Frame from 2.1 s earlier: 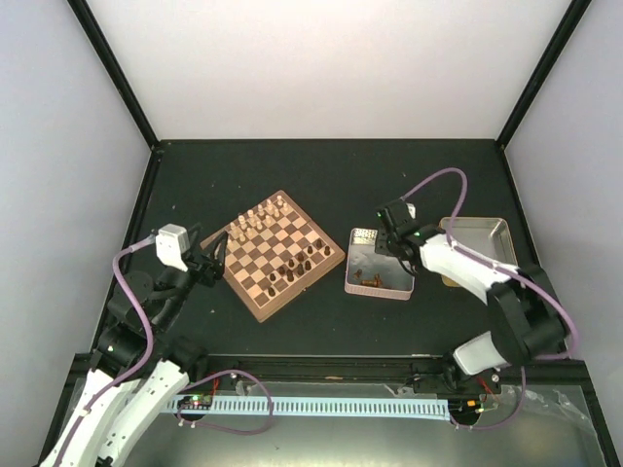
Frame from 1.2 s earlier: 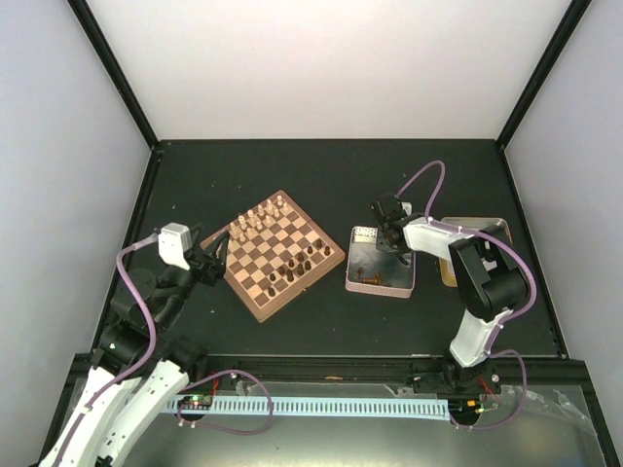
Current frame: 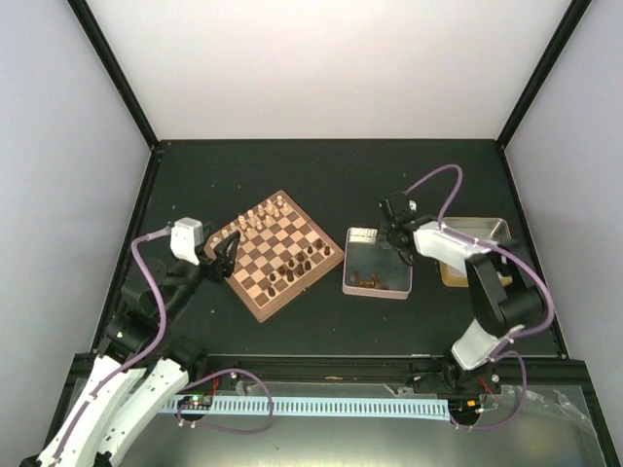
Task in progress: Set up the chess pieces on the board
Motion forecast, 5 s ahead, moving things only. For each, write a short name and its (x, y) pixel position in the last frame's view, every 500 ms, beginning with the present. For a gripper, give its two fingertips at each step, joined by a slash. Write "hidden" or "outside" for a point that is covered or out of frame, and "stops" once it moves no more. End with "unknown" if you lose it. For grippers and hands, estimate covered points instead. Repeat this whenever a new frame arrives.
dark chess pawn: hidden (363, 235) (340, 234) (324, 232) (321, 233) (319, 239) (318, 243) (319, 241) (320, 235) (317, 231) (288, 252)
robot's left gripper: (213, 224)/(239, 232) (264, 231)/(282, 237) (308, 240)/(323, 246) (320, 235)/(326, 237) (324, 237)/(326, 237) (322, 245)/(323, 246) (317, 253)/(319, 255) (315, 244)/(320, 252) (314, 232)/(319, 239) (319, 233)/(319, 234) (272, 251)/(274, 251)
robot's right gripper: (389, 237)/(393, 238) (362, 228)/(365, 230) (335, 228)/(336, 230) (322, 226)/(323, 228) (321, 224)/(322, 225) (312, 227)/(318, 224) (318, 244)/(320, 243) (320, 235)/(321, 236) (321, 224)/(322, 226) (322, 225)/(323, 228) (334, 229)/(345, 235)

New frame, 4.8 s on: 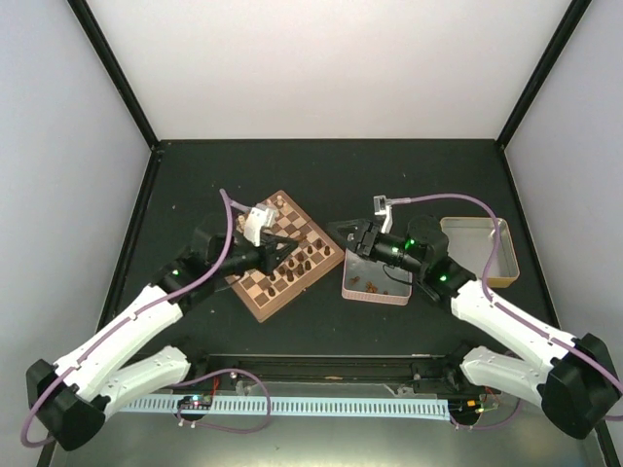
dark chess pawn: (302, 238) (260, 279) (284, 257) hidden hidden hidden hidden hidden hidden (310, 249) (310, 249)
robot's left gripper: (294, 242)/(296, 243) (253, 282)/(255, 283) (288, 255)/(289, 255) (319, 247)/(321, 248) (314, 255)/(316, 257) (314, 256)/(318, 259) (313, 257)/(318, 260) (314, 258)/(316, 260) (311, 256)/(317, 260) (310, 240)/(323, 247) (270, 231)/(289, 239)
robot's right gripper: (329, 226)/(337, 232) (339, 236)/(353, 241) (359, 236)/(377, 243) (382, 238)/(402, 247) (384, 240)/(404, 249) (385, 240)/(405, 249) (385, 240)/(405, 249) (385, 240)/(405, 249) (385, 240)/(405, 249) (382, 247)/(404, 253) (367, 233)/(391, 228)

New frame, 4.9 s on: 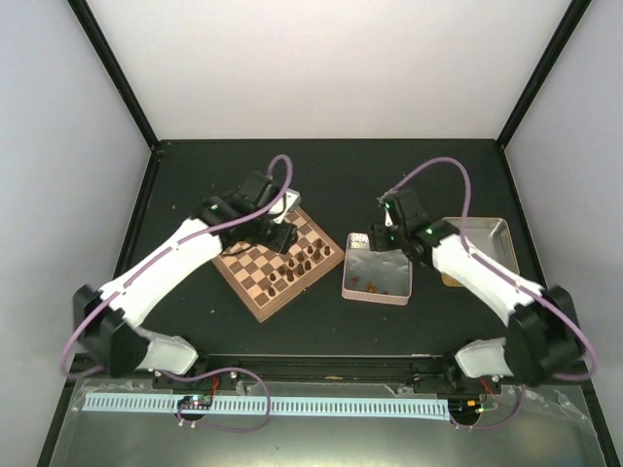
tall dark chess piece: (371, 288) (371, 288) (365, 283) (359, 270) (360, 253) (360, 252) (360, 252) hidden hidden hidden (369, 236)
dark chess piece: (374, 289) (374, 289) (368, 283) (363, 271) (366, 259) (366, 258) (366, 258) hidden hidden hidden hidden
small dark chess piece: (386, 292) (386, 292) (376, 290) (367, 275) (375, 249) (399, 262) (396, 277) (382, 280) stops
robot's left gripper: (278, 232)/(296, 240) (250, 226)/(273, 237) (251, 226)/(274, 236) (255, 228)/(277, 238) (256, 228)/(278, 239) (257, 228)/(279, 238) (258, 227)/(280, 237) (258, 226)/(280, 236) (258, 226)/(280, 236) (259, 227)/(281, 237) (278, 230)/(298, 236)
robot's right gripper: (368, 234)/(393, 230) (362, 238)/(381, 229) (379, 238)/(388, 233) (402, 247)/(406, 246) (417, 255)/(421, 255) (402, 232)/(420, 234) (369, 256)/(385, 256) (362, 259)/(373, 259) (363, 253)/(376, 253) (369, 249)/(374, 249) (374, 247)/(379, 247)

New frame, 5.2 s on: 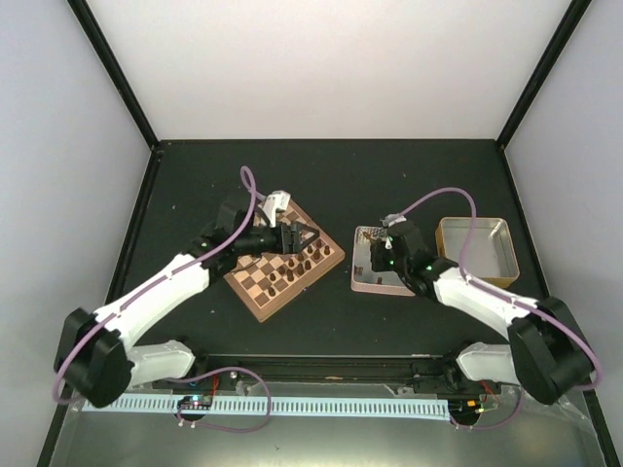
tall dark chess piece: (369, 236) (363, 234) (364, 234) (364, 235) (357, 223) (342, 223) hidden hidden hidden hidden hidden
robot's left gripper: (301, 233)/(318, 233) (340, 233)/(352, 230) (356, 234)/(362, 233) (356, 236)/(358, 236) (354, 230)/(356, 230) (343, 224)/(345, 223) (285, 244)/(288, 245) (273, 278)/(276, 278) (277, 286)/(279, 286) (277, 286)/(278, 287) (272, 266)/(284, 269)

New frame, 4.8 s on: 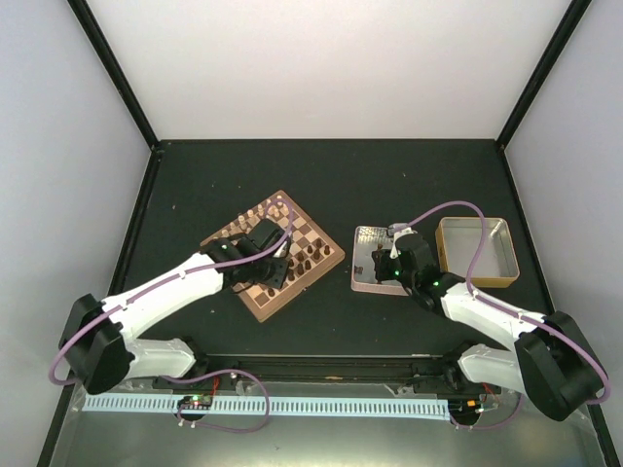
dark chess piece: (380, 246) (380, 246) (380, 246) (380, 246) (380, 246) (380, 246) (380, 246) (380, 246) (380, 246) (377, 246) (365, 243)

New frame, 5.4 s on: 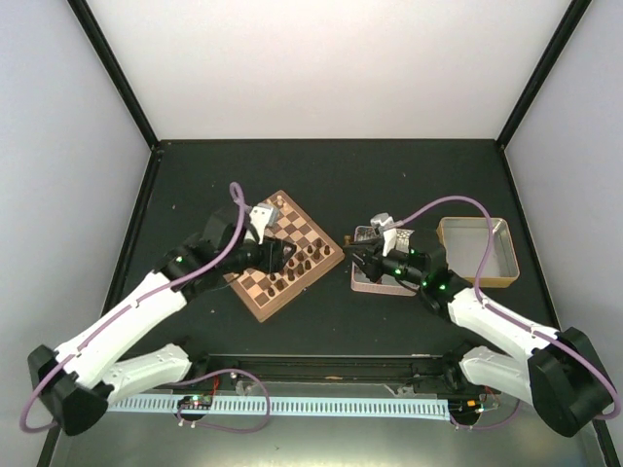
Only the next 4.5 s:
dark chess piece: (347, 240) (330, 255) (322, 263) (313, 257) (302, 248) hidden hidden hidden hidden hidden
robot's left gripper: (277, 243)/(295, 249) (312, 241)/(324, 245) (319, 256)/(322, 258) (320, 261)/(321, 262) (295, 246)/(297, 246) (256, 250)/(260, 250) (249, 276)/(254, 276) (252, 284)/(256, 283) (254, 292)/(259, 292) (255, 293)/(262, 292)
robot's right gripper: (344, 249)/(347, 247) (322, 264)/(322, 260) (321, 270)/(321, 265) (321, 274)/(320, 268) (323, 276)/(327, 260) (334, 246)/(348, 236) (338, 242)/(354, 235) stops

